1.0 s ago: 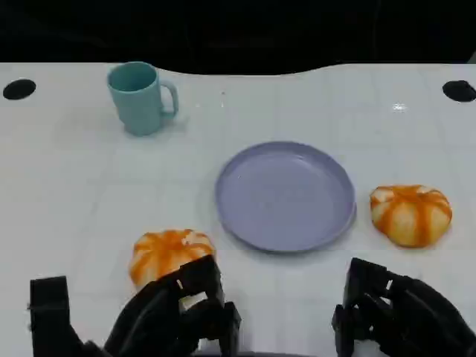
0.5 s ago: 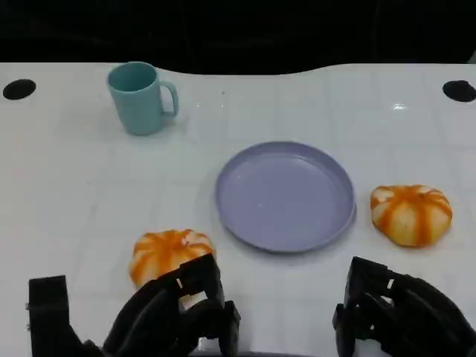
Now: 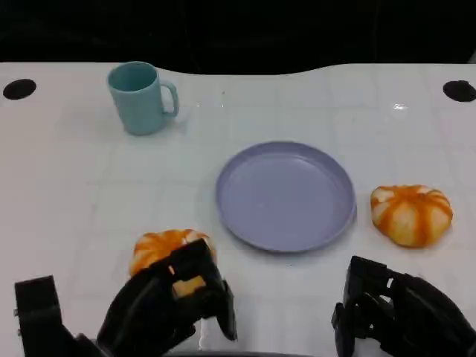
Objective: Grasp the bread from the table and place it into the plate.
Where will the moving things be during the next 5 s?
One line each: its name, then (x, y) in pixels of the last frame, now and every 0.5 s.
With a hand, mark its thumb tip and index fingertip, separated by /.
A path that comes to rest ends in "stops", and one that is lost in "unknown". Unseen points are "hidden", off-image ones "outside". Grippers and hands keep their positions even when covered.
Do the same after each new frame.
orange striped bread roll: (173, 265) (173, 265) (173, 265) (173, 265) (171, 261) (167, 254) (167, 231) (187, 193) (235, 179) (254, 184) (266, 194)
left robot hand: (233, 338)/(225, 292) (204, 320)/(218, 235) (187, 313)/(213, 213) (179, 308)/(200, 225) (178, 298)/(189, 232) (179, 286)/(182, 231) (183, 262)/(180, 211) (203, 223)/(197, 170) (248, 209)/(249, 153) (260, 211)/(269, 151) (263, 218)/(282, 154)
right robot hand: (345, 356)/(347, 309) (344, 356)/(346, 310) (342, 356)/(343, 310) (342, 356)/(343, 310) (342, 356)/(344, 311) (342, 356)/(344, 312) (344, 356)/(346, 314) (343, 356)/(344, 318) (341, 356)/(342, 321) stops

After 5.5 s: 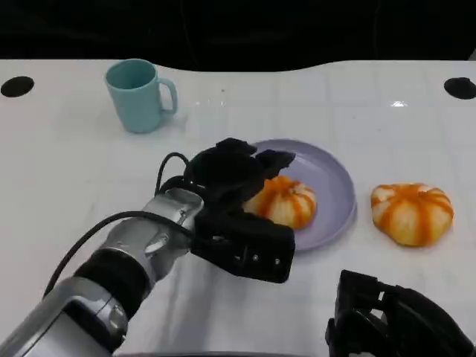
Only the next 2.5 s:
left robot hand: (266, 225)/(294, 156) (256, 225)/(276, 180) (246, 225)/(259, 204) (223, 297)/(221, 255) (215, 346)/(213, 290) (214, 356)/(215, 304)

